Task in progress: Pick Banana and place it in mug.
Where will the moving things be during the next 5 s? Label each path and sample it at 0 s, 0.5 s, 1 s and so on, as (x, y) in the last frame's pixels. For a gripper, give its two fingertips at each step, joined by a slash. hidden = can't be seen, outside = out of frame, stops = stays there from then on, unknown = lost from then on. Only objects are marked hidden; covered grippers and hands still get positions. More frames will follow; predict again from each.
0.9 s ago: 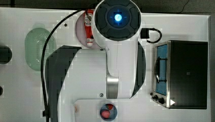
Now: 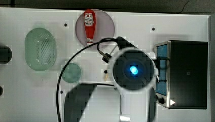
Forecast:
peeled yellow banana: (111, 72) hidden hidden hidden hidden hidden hidden hidden hidden (72, 71) hidden
gripper: (128, 74)/(110, 61) (124, 69)/(108, 67) (118, 62)/(104, 65) (117, 76)/(105, 80) (117, 74)/(112, 75) (118, 69)/(113, 71) (127, 65)/(120, 66) (102, 68)/(95, 69) (70, 83)/(63, 83) (60, 74)/(53, 73) (73, 84)/(60, 81)

